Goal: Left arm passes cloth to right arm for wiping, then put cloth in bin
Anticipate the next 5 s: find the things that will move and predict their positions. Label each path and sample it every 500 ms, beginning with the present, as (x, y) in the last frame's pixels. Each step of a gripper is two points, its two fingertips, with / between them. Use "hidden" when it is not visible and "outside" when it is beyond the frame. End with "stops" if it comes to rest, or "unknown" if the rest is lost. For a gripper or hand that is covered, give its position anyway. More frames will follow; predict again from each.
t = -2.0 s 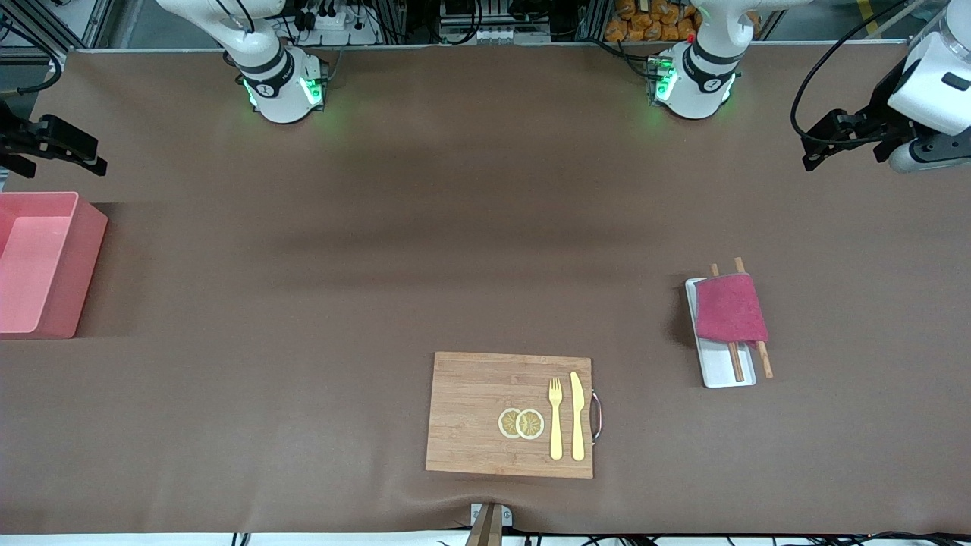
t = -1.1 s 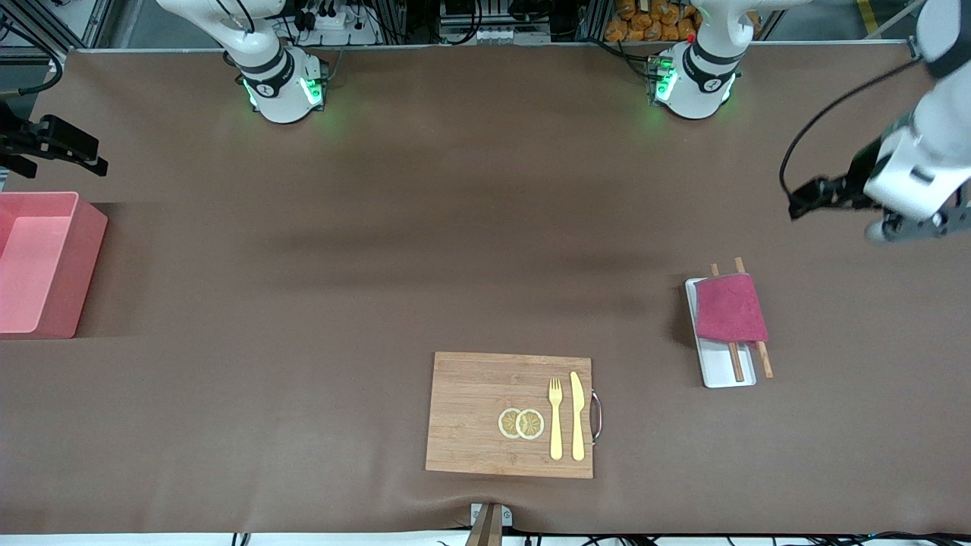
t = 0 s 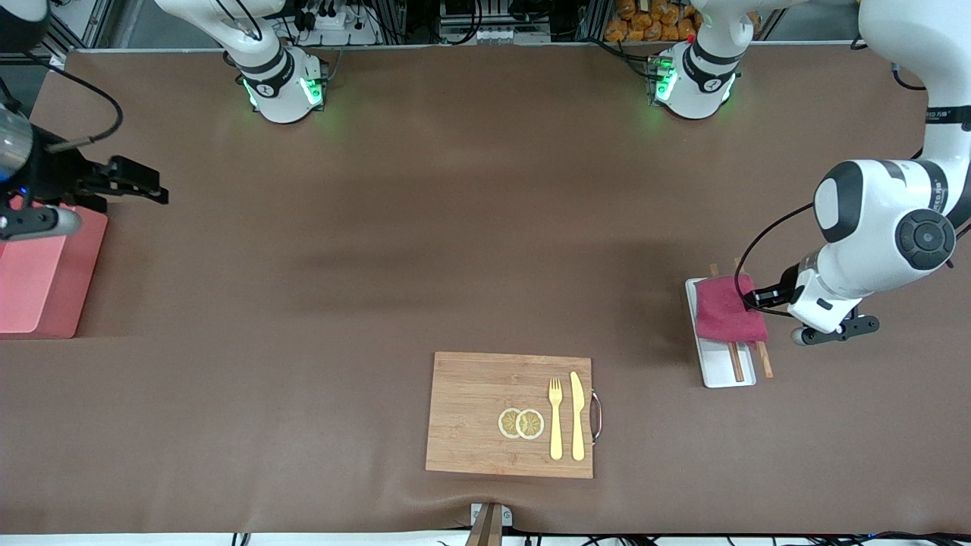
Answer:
dark pink cloth: (730, 308) (730, 308) (730, 308) (728, 308) (668, 303) (527, 298) (436, 298) (403, 296) stops
robot's left gripper: (748, 307)/(778, 301) (743, 313)/(766, 307) (748, 312)/(757, 309) (750, 311)/(751, 311) (679, 301)/(681, 301) (536, 287)/(537, 287) (445, 298)/(446, 296) (411, 293)/(412, 292) stops
robot's right gripper: (110, 206)/(167, 198) (164, 238)/(215, 227) (208, 257)/(258, 244) (238, 257)/(285, 241) (256, 256)/(302, 250) (272, 241)/(316, 254) (295, 239)/(330, 271) (327, 254)/(354, 288) (343, 255)/(364, 290) (373, 262)/(387, 286) (374, 277)/(374, 278)

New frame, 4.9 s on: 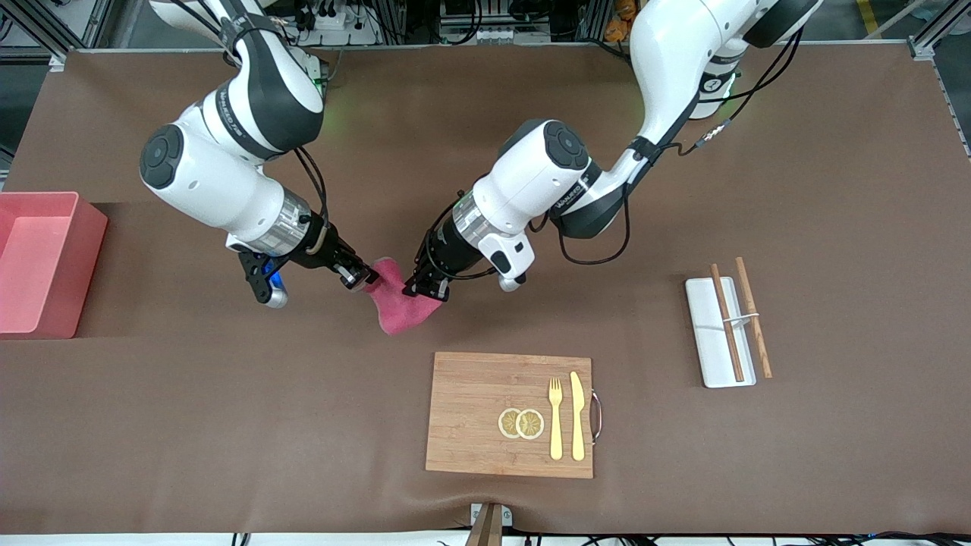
dark pink cloth: (399, 299) (392, 289) (375, 294) (290, 297) (158, 301) (91, 274) (125, 291) (196, 308) (322, 312) (259, 288) (158, 259)
robot's left gripper: (406, 293)/(406, 291) (407, 304)/(407, 277) (501, 309)/(509, 259) (613, 312)/(636, 267) (737, 294)/(780, 263) (821, 283)/(875, 266) (822, 280)/(876, 263) (818, 273)/(873, 257) (820, 269)/(875, 253) (831, 257)/(888, 240) (836, 238)/(897, 221)
robot's right gripper: (374, 277)/(374, 278) (368, 277)/(369, 277) (339, 263)/(339, 263) (217, 294)/(218, 294) (82, 277)/(83, 277) (14, 258)/(15, 258) (72, 279)/(72, 279) (187, 306)/(188, 306) (311, 302)/(312, 302) (290, 269)/(291, 269) (100, 229)/(101, 229)

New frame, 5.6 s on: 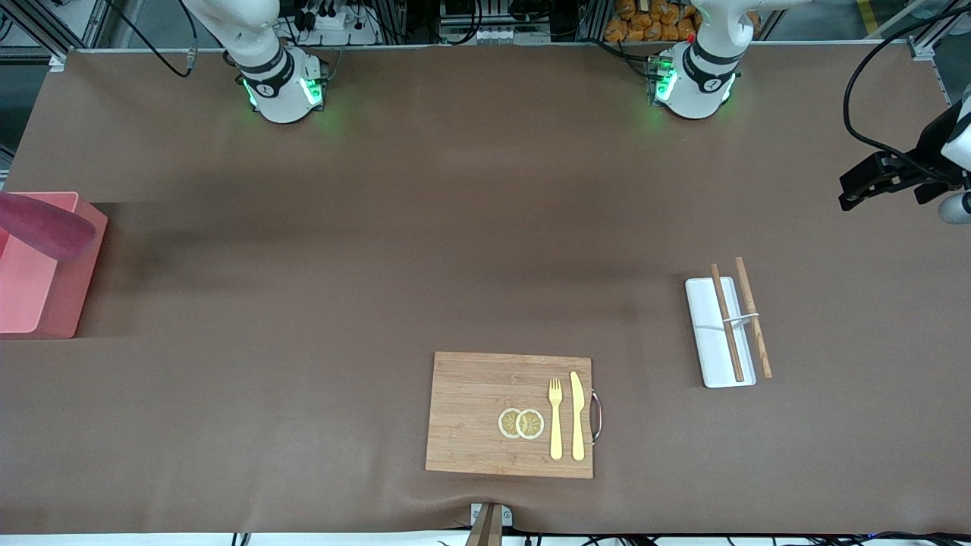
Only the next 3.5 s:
dark pink cloth: (42, 226) (33, 251) (24, 277) (20, 290) stops
robot's right gripper: outside outside outside outside outside/(24, 279) (26, 245)/(86, 245) (28, 191)/(89, 197) (34, 173)/(94, 179)

